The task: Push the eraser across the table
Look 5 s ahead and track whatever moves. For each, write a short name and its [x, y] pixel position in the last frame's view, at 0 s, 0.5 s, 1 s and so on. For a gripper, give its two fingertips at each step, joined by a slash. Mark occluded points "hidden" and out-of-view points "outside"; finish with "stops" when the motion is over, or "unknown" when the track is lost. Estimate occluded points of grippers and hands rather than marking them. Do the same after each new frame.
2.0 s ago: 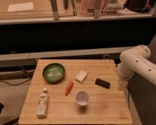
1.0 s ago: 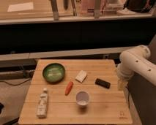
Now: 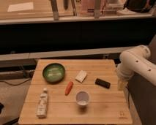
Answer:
robot's right gripper: [121, 90]/[116, 72] [120, 89]/[116, 73] [119, 89]/[115, 72] [118, 90]/[115, 73] [117, 90]/[114, 74] [116, 90]/[113, 74] [116, 90]/[113, 74] [115, 89]/[112, 75] [114, 86]/[112, 77] [114, 84]/[113, 83] [112, 85]/[112, 84]

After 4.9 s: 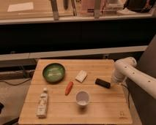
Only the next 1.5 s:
black eraser: [103, 83] [102, 83] [98, 83] [96, 82]
robot's right gripper: [112, 85]/[112, 84] [109, 84]/[108, 83] [104, 83]/[104, 82] [99, 83]/[98, 82]

